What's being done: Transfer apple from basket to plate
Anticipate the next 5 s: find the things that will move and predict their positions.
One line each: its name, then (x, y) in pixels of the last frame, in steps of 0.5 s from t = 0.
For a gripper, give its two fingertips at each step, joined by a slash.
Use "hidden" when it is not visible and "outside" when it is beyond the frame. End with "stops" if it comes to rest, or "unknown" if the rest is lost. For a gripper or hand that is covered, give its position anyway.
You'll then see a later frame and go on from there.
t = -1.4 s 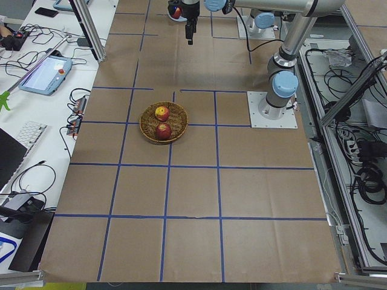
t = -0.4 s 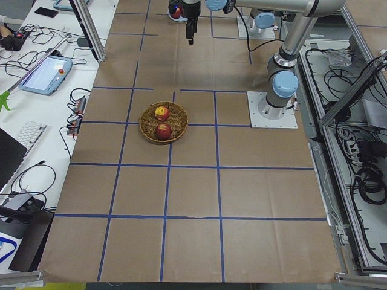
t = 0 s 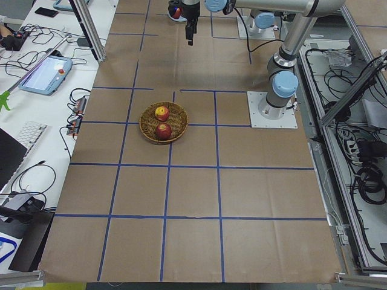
red-yellow apple: (162, 113) (162, 113) (162, 113) (162, 112) (162, 107) (161, 102) (163, 90) (170, 66) (172, 62) (175, 57) (175, 57)
right gripper: (190, 45)/(190, 40) (179, 69)/(181, 64) (167, 93)/(171, 87) (157, 114)/(163, 107) (157, 110)/(162, 102) (157, 105)/(162, 98) (159, 94)/(163, 86) (167, 69)/(169, 63) (170, 64)/(172, 59) (174, 59)/(175, 54) (177, 52)/(177, 47)

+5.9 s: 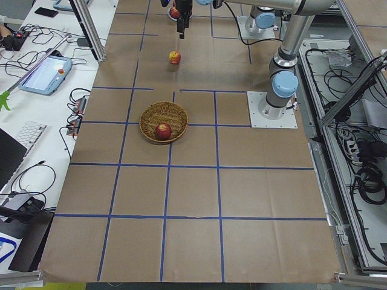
right gripper: (182, 39)/(182, 34) (194, 38)/(194, 34) (195, 40)/(195, 36) stops
left gripper: outside (169, 21)/(169, 16) (168, 37)/(168, 32) (168, 48)/(168, 43) (170, 52)/(170, 47) (171, 57)/(172, 51) outside outside outside outside outside

